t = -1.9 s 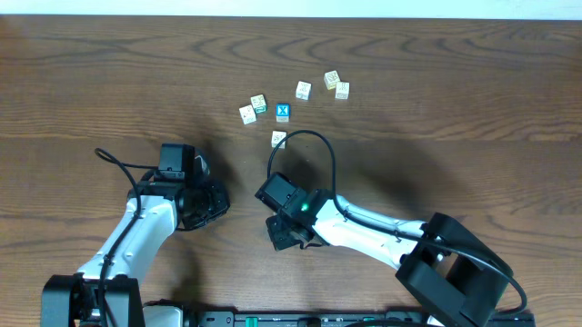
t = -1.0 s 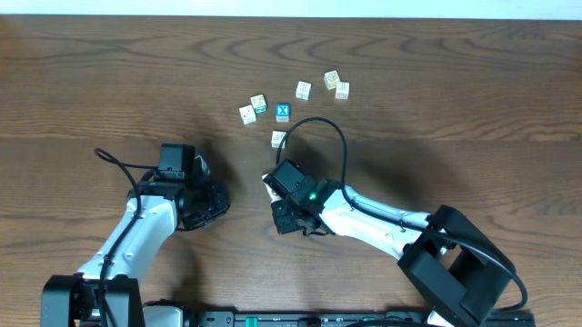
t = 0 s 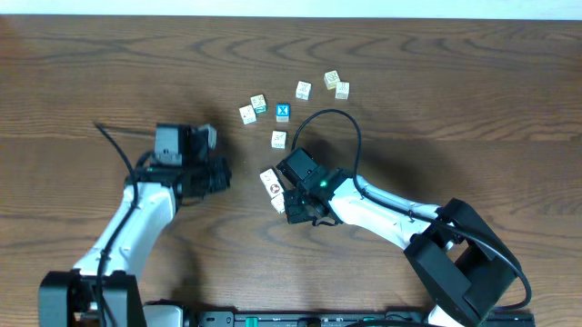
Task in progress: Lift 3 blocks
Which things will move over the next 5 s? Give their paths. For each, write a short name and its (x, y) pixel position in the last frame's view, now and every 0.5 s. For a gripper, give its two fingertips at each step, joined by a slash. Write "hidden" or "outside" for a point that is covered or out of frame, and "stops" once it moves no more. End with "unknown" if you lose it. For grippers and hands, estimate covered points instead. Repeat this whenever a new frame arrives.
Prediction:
white block with ball picture: (274, 190) (274, 190) (274, 190) (274, 190) (274, 190) (274, 190) (275, 189) (277, 188) (279, 188) (282, 186) (287, 182)
white wooden block: (279, 203) (279, 203) (279, 203) (279, 203) (279, 202) (280, 201) (281, 200) (284, 199) (288, 197) (293, 193) (300, 187)
robot's left gripper: (228, 171)/(230, 171) (234, 172)/(235, 172) (244, 155)/(245, 155) (261, 154)/(262, 154) (261, 163)/(262, 163) (262, 164)/(263, 165) (270, 167)/(271, 167) (269, 169)/(270, 169) (268, 170)/(269, 171) (266, 173)/(267, 173) (269, 176)/(270, 177)
robot's right gripper: (298, 210)/(298, 210) (289, 218)/(289, 218) (287, 220)/(287, 220) (287, 220)/(287, 220) (284, 217)/(284, 217) (283, 215)/(283, 215) (285, 214)/(285, 214) (289, 211)/(289, 211) (292, 210)/(292, 210) (296, 206)/(296, 206) (307, 195)/(307, 195)

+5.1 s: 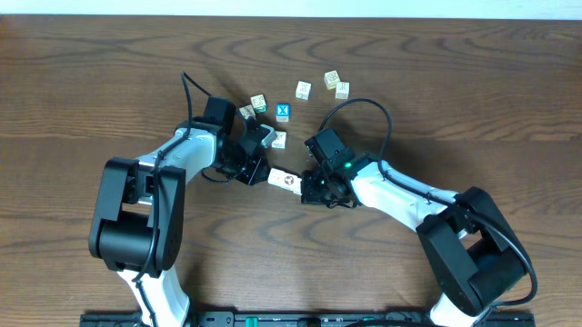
robot's right gripper: (308, 195)/(308, 195) (310, 196)/(310, 196) (313, 199)/(313, 199) (319, 187)/(319, 187) (314, 187)/(314, 187) (314, 189)/(314, 189) (309, 188)/(309, 188) stops

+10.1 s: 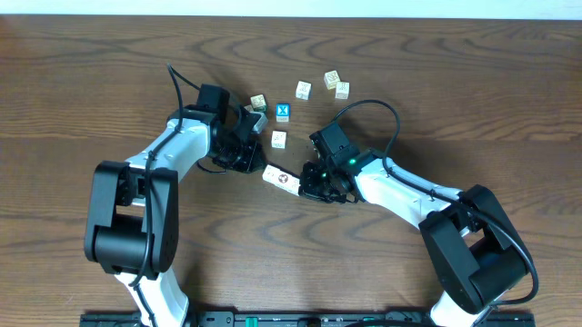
robot's right gripper: (303, 192)/(303, 192) (303, 192)/(303, 192) (303, 192)/(303, 192) (302, 189)/(302, 189) (299, 187)/(299, 187) (297, 184)/(297, 184) (298, 184)/(298, 184) (304, 178)/(304, 178) stops

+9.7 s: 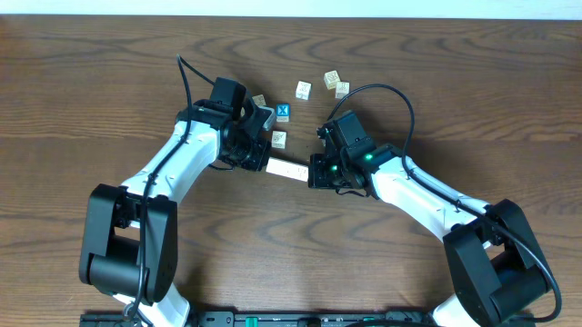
white block with ball picture: (288, 169) (287, 167) (288, 166) (288, 163) (288, 163) (288, 163) (288, 161) stops
white wooden block: (302, 173) (302, 170) (303, 170) (304, 167) (304, 167) (304, 167) (303, 164) (303, 161) stops
robot's right gripper: (307, 176)/(307, 176) (308, 174)/(308, 174) (308, 174)/(308, 174) (309, 171)/(309, 171) (309, 172)/(309, 172) (309, 172)/(309, 172) (309, 168)/(309, 168) (309, 166)/(309, 166) stops

